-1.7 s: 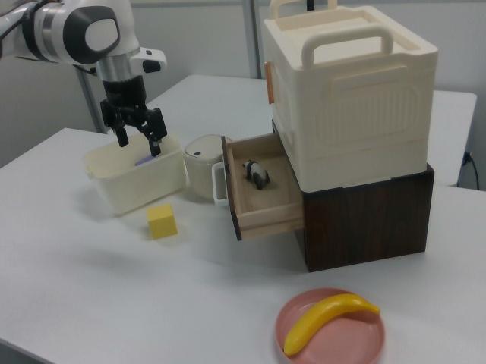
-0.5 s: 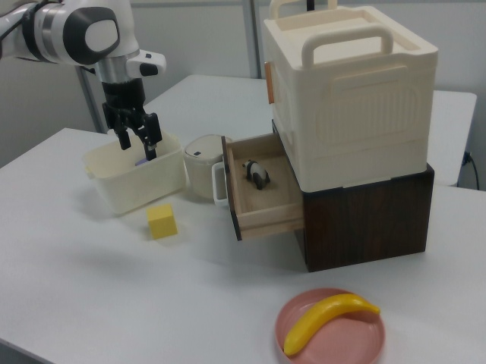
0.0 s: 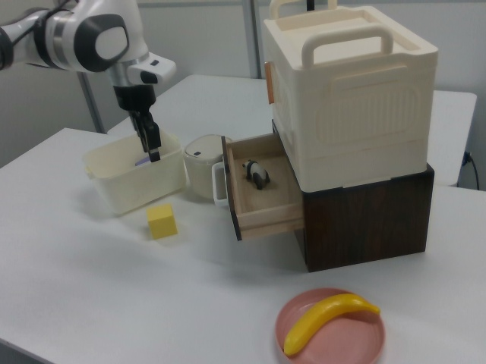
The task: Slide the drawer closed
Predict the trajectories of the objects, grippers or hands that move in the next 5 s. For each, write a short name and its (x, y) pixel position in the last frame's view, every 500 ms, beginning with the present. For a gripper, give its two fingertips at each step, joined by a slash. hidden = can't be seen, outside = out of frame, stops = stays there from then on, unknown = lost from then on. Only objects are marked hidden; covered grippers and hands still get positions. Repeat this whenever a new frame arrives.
wooden drawer with white handle: (279, 183) (279, 183) (281, 183) (287, 183) (302, 180) (316, 180) (330, 180) (317, 179) (306, 178) stops
dark wooden cabinet: (350, 191) (350, 191) (350, 191) (351, 191) (356, 191) (367, 192) (382, 193) (380, 192) (377, 191) stops
cream storage box with handles: (348, 97) (348, 97) (348, 97) (349, 97) (354, 96) (367, 97) (384, 97) (383, 96) (380, 96) stops
toy panda: (257, 174) (257, 174) (258, 174) (263, 173) (277, 171) (291, 170) (304, 170) (293, 169) (283, 167) stops
gripper: (157, 161)/(151, 152) (185, 170)/(185, 165) (214, 184)/(214, 181) (236, 187)/(236, 184) (249, 184)/(249, 181) (269, 183)/(268, 178) (277, 183)/(275, 178) (263, 183)/(261, 179) (252, 179)/(250, 174) (252, 180)/(250, 175) (250, 177)/(248, 172)

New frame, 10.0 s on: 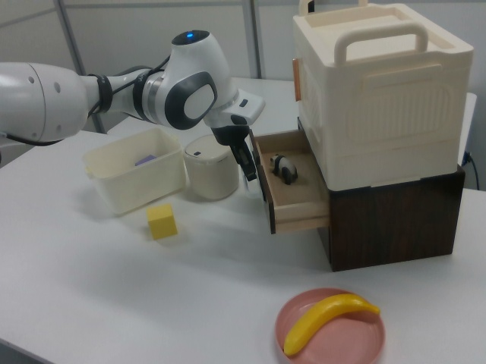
wooden drawer with white handle: (310, 179) (310, 180) (310, 180) (310, 181) (310, 182) (314, 183) (322, 185) stops
toy panda: (284, 168) (284, 169) (284, 170) (284, 171) (283, 172) (287, 174) (298, 176) stops
gripper: (255, 180)/(252, 175) (255, 181)/(252, 176) (255, 182)/(252, 177) (254, 185)/(251, 181) (254, 186)/(251, 181) (255, 187)/(251, 183) (275, 187)/(271, 182) (275, 193)/(270, 188) (271, 195)/(266, 190) (260, 191)/(252, 185) (237, 183)/(211, 170)

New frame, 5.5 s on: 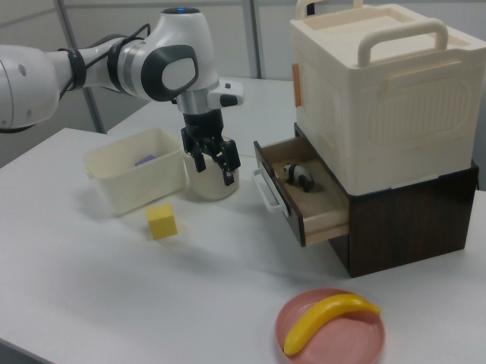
wooden drawer with white handle: (323, 185) (323, 185) (323, 185) (323, 185) (323, 185) (323, 185) (347, 179) (360, 176) (368, 175) stops
toy panda: (299, 177) (299, 177) (299, 177) (299, 177) (299, 177) (299, 177) (320, 171) hidden hidden hidden hidden
gripper: (231, 184)/(205, 173) (228, 195)/(205, 183) (237, 195)/(218, 182) (238, 195)/(219, 182) (240, 190)/(237, 186) (248, 185)/(246, 183) (274, 182)/(272, 179) (300, 177)/(298, 174) (297, 176)/(290, 167) (230, 155)/(203, 144) (209, 162)/(179, 154)

